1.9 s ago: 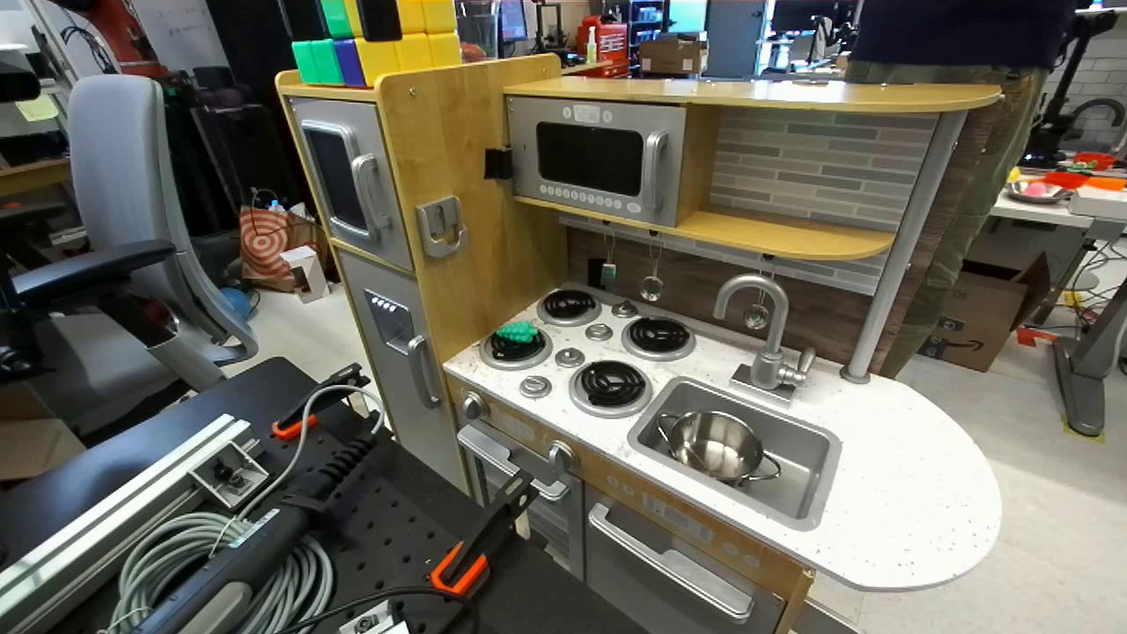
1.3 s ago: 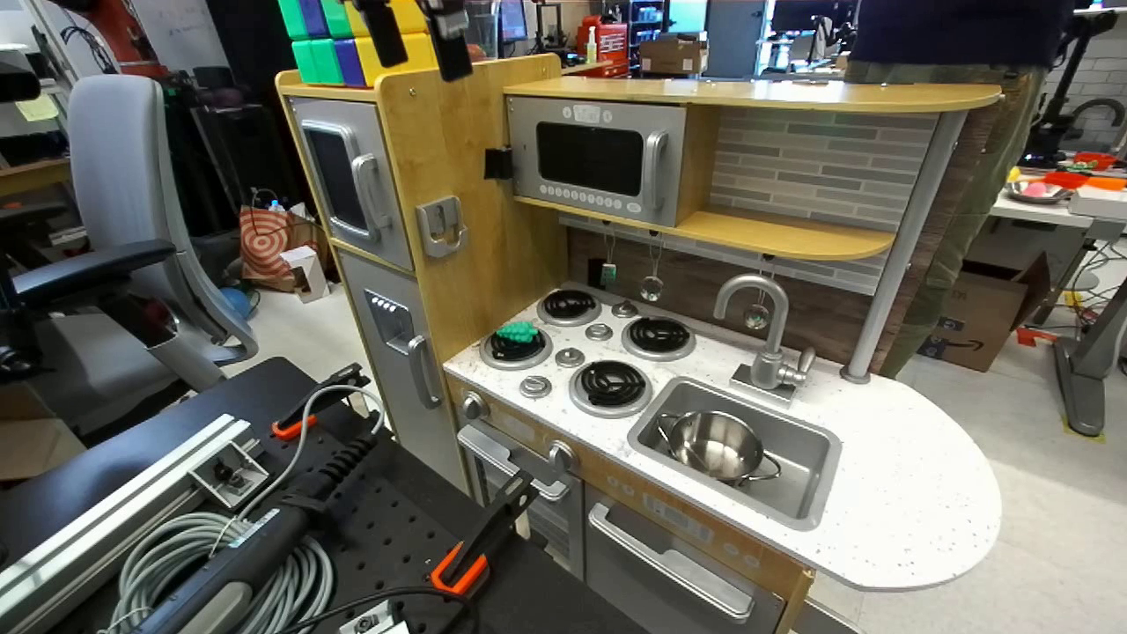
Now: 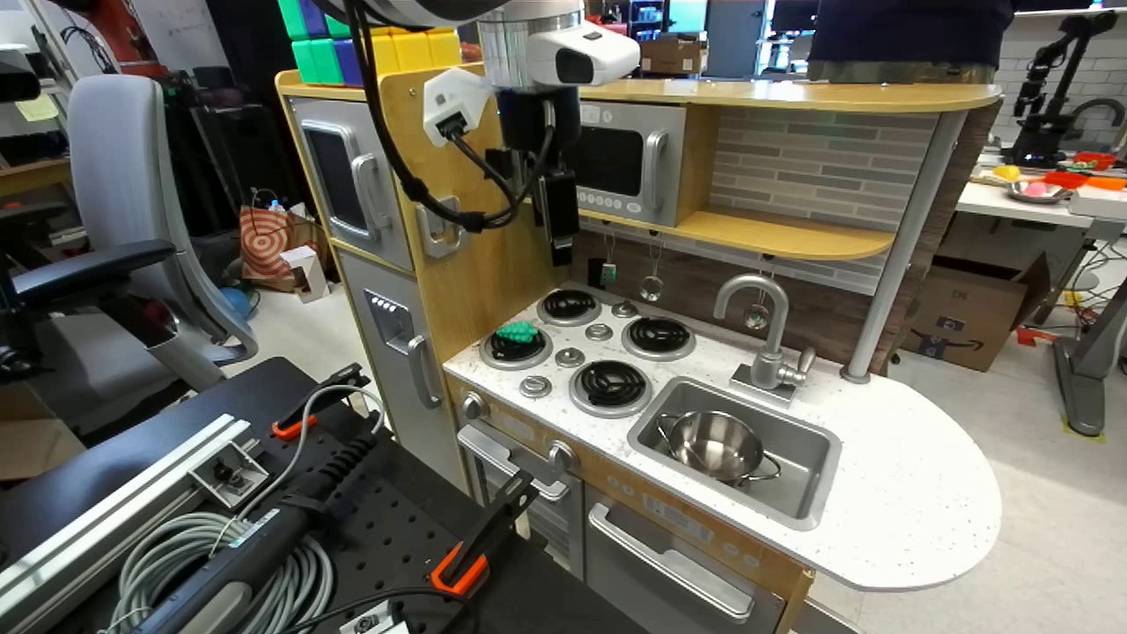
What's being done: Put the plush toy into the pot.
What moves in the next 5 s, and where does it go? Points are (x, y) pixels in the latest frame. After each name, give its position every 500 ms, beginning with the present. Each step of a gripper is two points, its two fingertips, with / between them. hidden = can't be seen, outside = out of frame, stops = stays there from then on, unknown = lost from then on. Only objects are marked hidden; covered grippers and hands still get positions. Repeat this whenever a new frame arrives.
gripper: (564, 262)/(546, 227) (555, 305)/(564, 266) (533, 313)/(550, 276) (538, 316)/(547, 282) (516, 314)/(522, 283) (517, 319)/(523, 289) (517, 328)/(523, 298) (528, 340)/(532, 310) (530, 348)/(532, 319) (523, 343)/(524, 324) (518, 340)/(519, 325)

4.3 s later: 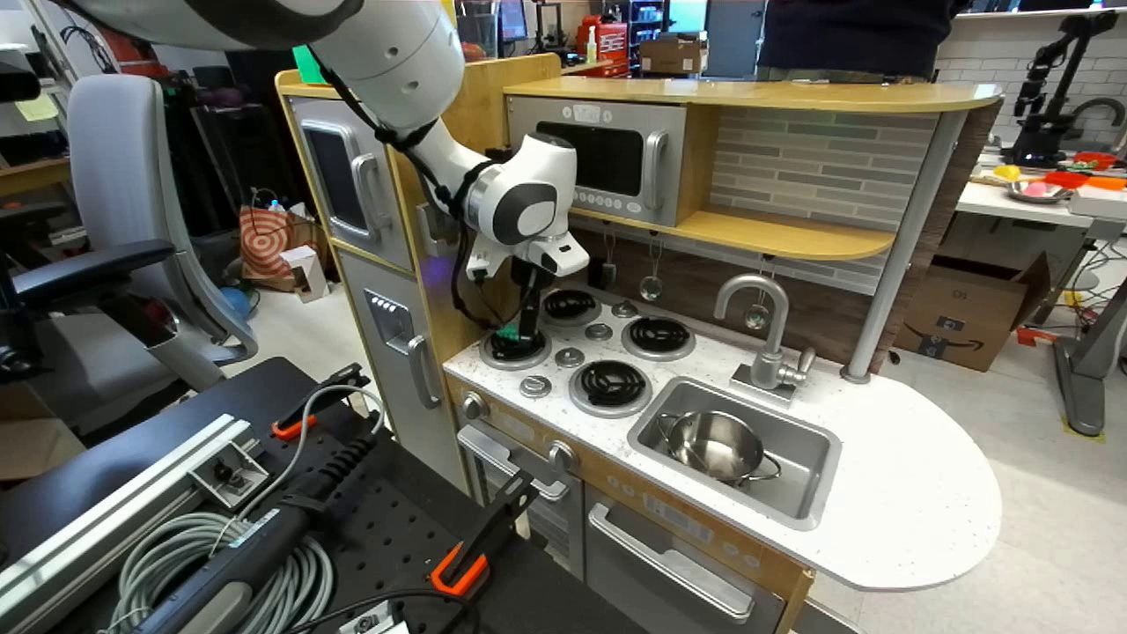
green plush toy: (516, 331) (513, 326) (548, 326) (626, 359) (770, 412) (774, 380) (733, 370) (730, 390) (728, 411) stops
gripper: (526, 345)/(527, 318) (520, 341)/(521, 326) (552, 337)/(553, 321) (627, 378)/(633, 356) (768, 437)/(777, 405) (777, 405)/(784, 374) (736, 392)/(742, 364) (730, 400)/(736, 374) (734, 430)/(741, 406) (727, 430)/(733, 407) (729, 434)/(733, 412)

